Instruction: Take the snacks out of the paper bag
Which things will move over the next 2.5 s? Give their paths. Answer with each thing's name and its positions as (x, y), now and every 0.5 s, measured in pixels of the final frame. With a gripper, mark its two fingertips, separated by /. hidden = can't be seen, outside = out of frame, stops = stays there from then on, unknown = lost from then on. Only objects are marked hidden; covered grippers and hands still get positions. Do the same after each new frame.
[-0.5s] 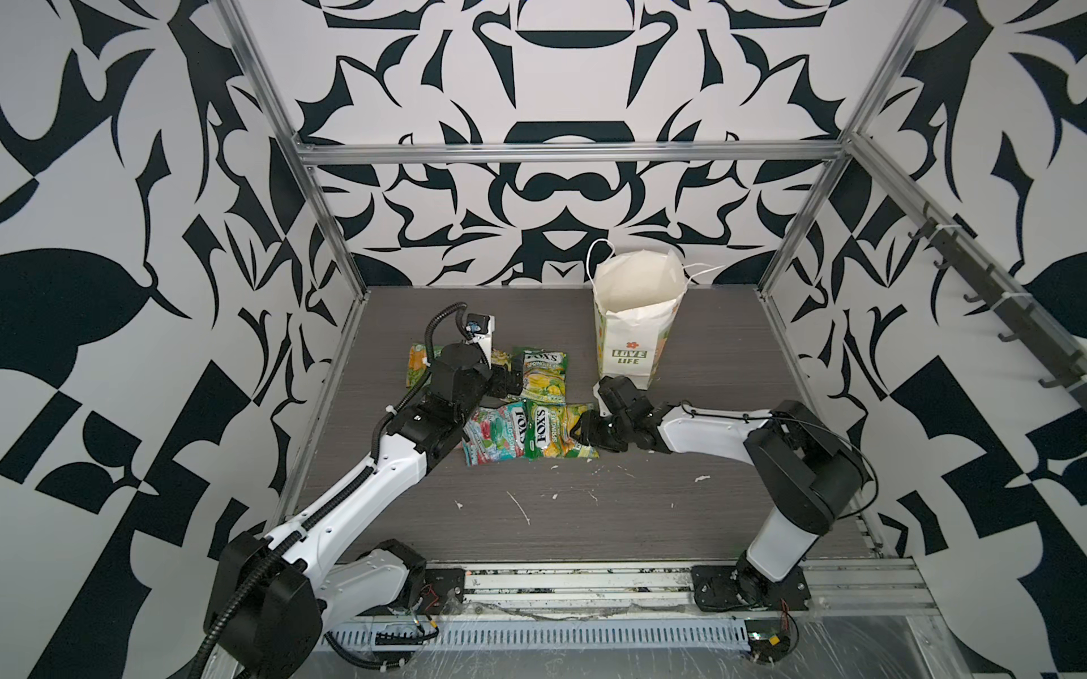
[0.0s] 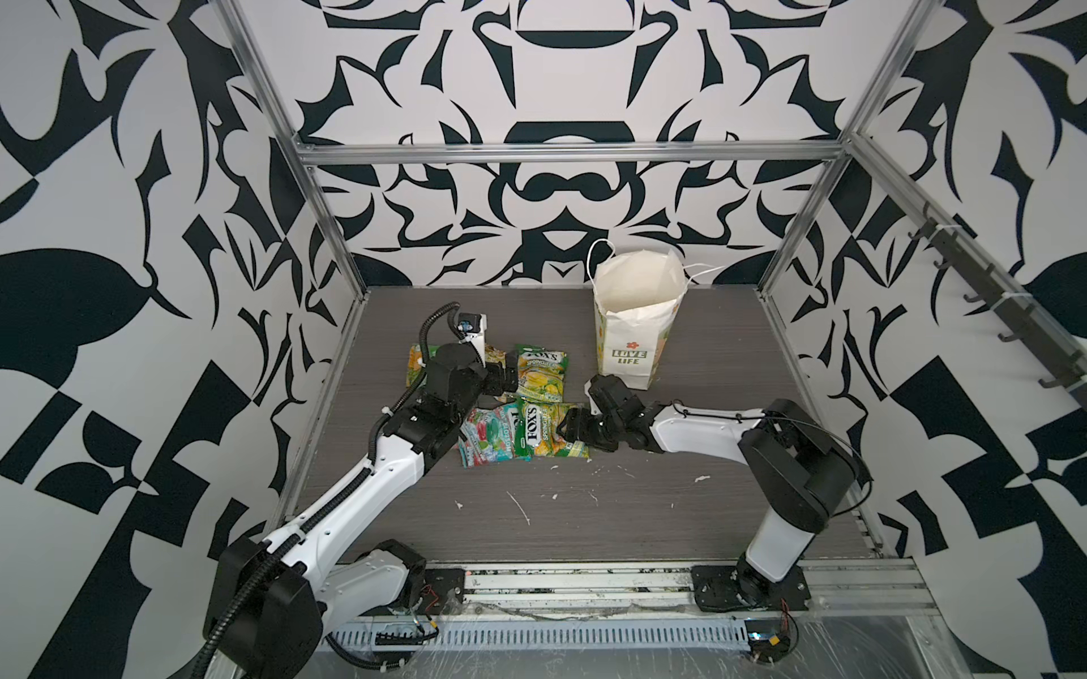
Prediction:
robot's left gripper: (470, 346)/(516, 351) (430, 347)/(479, 342) (369, 403)/(416, 386) (359, 406)/(403, 388) (384, 402)/(427, 392) (387, 388)/(429, 380)
robot's right gripper: (558, 431)/(584, 438) (606, 399)/(647, 397) (715, 392)/(764, 405) (727, 400)/(772, 415) (709, 390)/(753, 400) (704, 387)/(747, 395)

